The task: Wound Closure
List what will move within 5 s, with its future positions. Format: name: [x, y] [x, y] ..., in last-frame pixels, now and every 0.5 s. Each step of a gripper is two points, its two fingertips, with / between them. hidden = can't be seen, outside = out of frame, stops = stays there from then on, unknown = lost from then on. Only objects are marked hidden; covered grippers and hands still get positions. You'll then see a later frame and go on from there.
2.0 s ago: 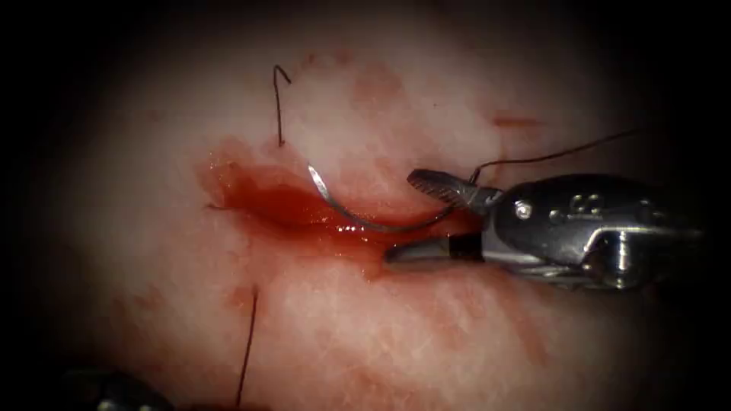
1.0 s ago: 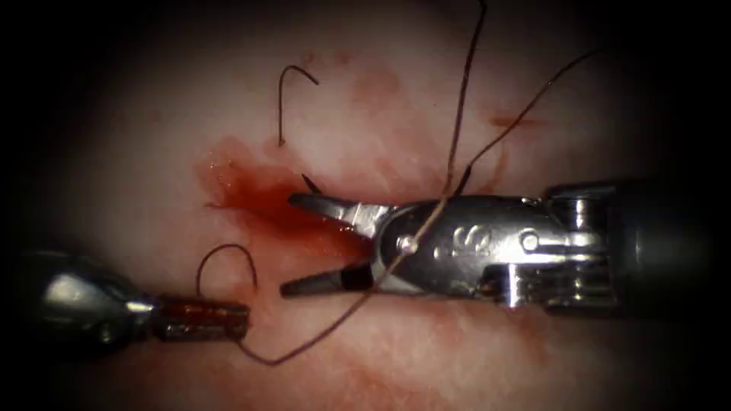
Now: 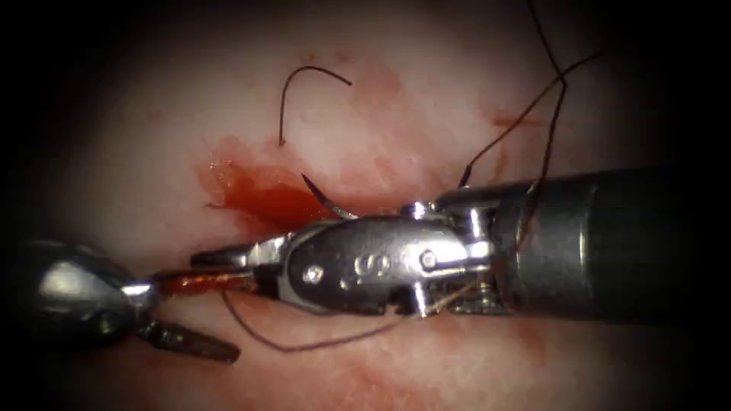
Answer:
dark suture thread: [428, 188] [428, 166] [425, 155] [423, 145] [354, 143] [328, 138] [321, 137] [320, 137] [337, 137] [358, 137] [360, 139]
left gripper: [254, 275]/[238, 356] [248, 213]/[238, 369] [287, 225]/[284, 364] [305, 266]/[304, 321] [205, 227]/[205, 247] [187, 182]/[190, 201] [195, 176]/[198, 197] [193, 174]/[197, 196] [191, 147]/[199, 214] [189, 114]/[202, 237] [225, 92]/[245, 239]
right gripper: [192, 258]/[194, 269] [207, 243]/[208, 256] [200, 237]/[201, 249] [197, 235]/[199, 246] [249, 252]/[250, 264] [269, 224]/[263, 294] [217, 167]/[196, 253] [168, 153]/[141, 238] [168, 191]/[149, 253] [179, 241]/[172, 272] [176, 272]/[175, 285]

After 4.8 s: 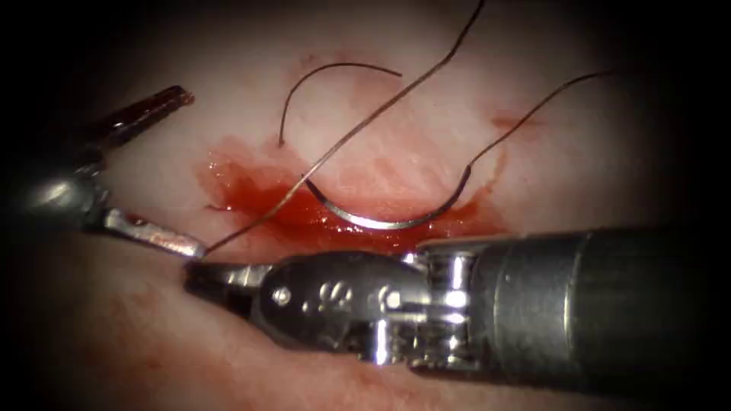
dark suture thread: [371, 137] [343, 143] [333, 146] [331, 146] [319, 157] [310, 163] [312, 155] [300, 160] [288, 165] [298, 160] [313, 154]
left gripper: [188, 94]/[203, 251] [280, 90]/[307, 221] [283, 79]/[311, 176] [275, 107]/[278, 126] [224, 59]/[226, 76] [185, 16]/[187, 32] [196, 2]/[199, 14] [219, 10]/[222, 25] [242, 19]/[245, 35] [250, 14]/[253, 29] [254, 6]/[256, 19]
right gripper: [186, 271]/[185, 283] [161, 275]/[159, 287] [157, 280]/[154, 291] [161, 280]/[160, 292] [213, 272]/[211, 287] [262, 255]/[257, 289] [279, 204]/[267, 302] [219, 179]/[212, 237] [158, 153]/[157, 173] [141, 169]/[141, 181] [135, 196]/[135, 208]

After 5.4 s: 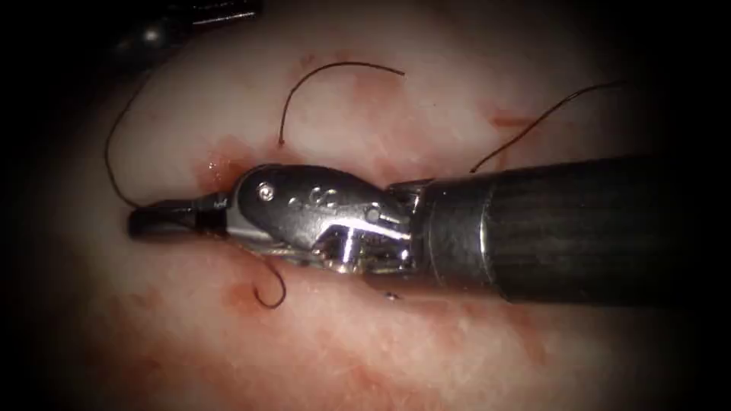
dark suture thread: [326, 148] [329, 145] [331, 143] [336, 143] [340, 145] [335, 144] [327, 137] [316, 137] [287, 146] [283, 154] [295, 160]
left gripper: [257, 0]/[259, 10] [269, 0]/[272, 4] [272, 0]/[275, 1] [252, 4]/[256, 11] [211, 24]/[217, 38] [174, 67]/[180, 81] [162, 126]/[167, 140] [155, 184]/[159, 199] [155, 265]/[157, 289] [209, 158]/[211, 182] [272, 26]/[274, 48]
right gripper: [130, 217]/[130, 229] [125, 235]/[125, 249] [123, 234]/[122, 248] [133, 179]/[120, 217] [165, 116]/[133, 190] [205, 97]/[168, 164] [235, 77]/[192, 136] [228, 64]/[179, 118] [184, 92]/[135, 146] [158, 124]/[115, 177] [136, 153]/[101, 205]

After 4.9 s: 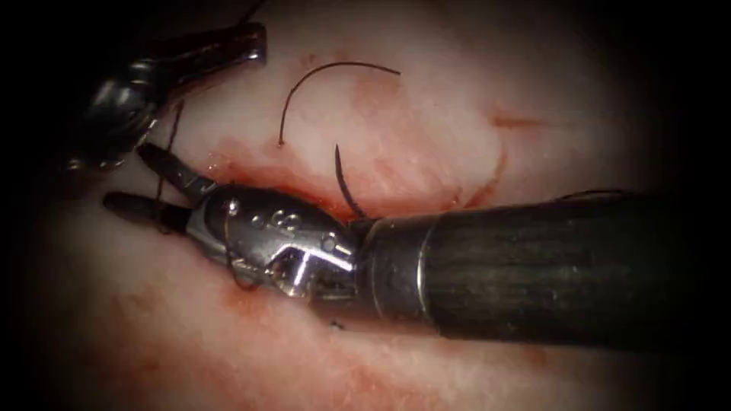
dark suture thread: [286, 160] [331, 160] [337, 154] [339, 150] [341, 146] [342, 143] [340, 146] [337, 148] stops
left gripper: [263, 32]/[265, 55] [308, 5]/[310, 22] [322, 39]/[323, 54] [296, 62]/[297, 77] [270, 86]/[271, 101] [245, 109]/[246, 124] [222, 130]/[224, 144] [200, 151]/[202, 163] [202, 161]/[205, 175] [205, 172]/[207, 186] [211, 172]/[214, 187]
right gripper: [140, 148]/[104, 201] [118, 174]/[90, 223] [99, 193]/[81, 243] [116, 174]/[97, 222] [133, 155]/[113, 202] [155, 137]/[132, 185] [196, 127]/[165, 186] [238, 116]/[198, 186] [265, 111]/[220, 168] [292, 105]/[242, 151] [300, 96]/[243, 132]

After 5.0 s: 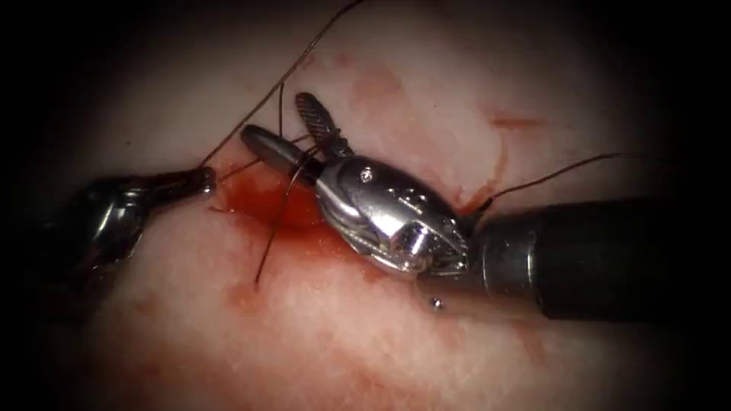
curved suture needle: [399, 220] hidden [399, 220] [396, 210] [394, 207] [394, 204] [394, 192] [394, 185] stops
dark suture thread: [331, 148] [286, 143] [297, 148] [343, 154] [337, 143] [331, 154] [324, 154] [320, 158] [317, 167] [312, 180] [304, 183]
left gripper: [211, 172]/[214, 187] [215, 172]/[216, 187] [202, 138]/[204, 152] [257, 0]/[262, 0] outside outside outside outside outside outside outside
right gripper: [300, 96]/[243, 132] [282, 74]/[222, 111] [248, 122]/[238, 132] [250, 172]/[240, 183] [235, 236]/[224, 247] [255, 271]/[246, 281] [234, 302]/[223, 313] [219, 324]/[209, 336] [220, 334]/[200, 358] [225, 338]/[188, 383] [253, 289]/[205, 374]

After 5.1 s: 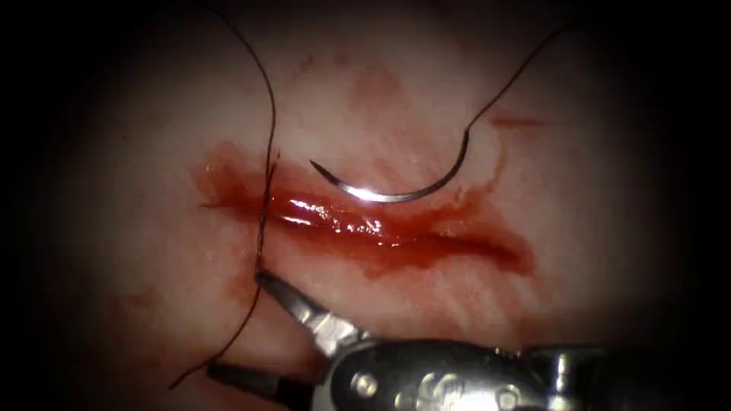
curved suture needle: [394, 185] [394, 185] hidden hidden hidden hidden hidden hidden [407, 204] [412, 217] [418, 231]
dark suture thread: [303, 183] [274, 188] [256, 199] [243, 208] [249, 204] [295, 202] [348, 214] [291, 200] [254, 188] [296, 186] [337, 184]
left gripper: outside outside [159, 101]/[164, 114] [171, 142]/[176, 156] [152, 138]/[158, 153] [143, 119]/[149, 134] [151, 112]/[157, 126] [166, 110]/[172, 123] [181, 109]/[187, 122] [195, 117]/[200, 131] [209, 126]/[214, 140]
right gripper: [259, 276]/[210, 370] [204, 172]/[200, 184] [156, 131]/[152, 142] [116, 97]/[111, 109] [116, 73]/[112, 86] [137, 75]/[133, 89] [134, 104]/[129, 121] [140, 122]/[136, 140] [152, 144]/[152, 163] [188, 185]/[202, 210] [224, 227]/[253, 257]

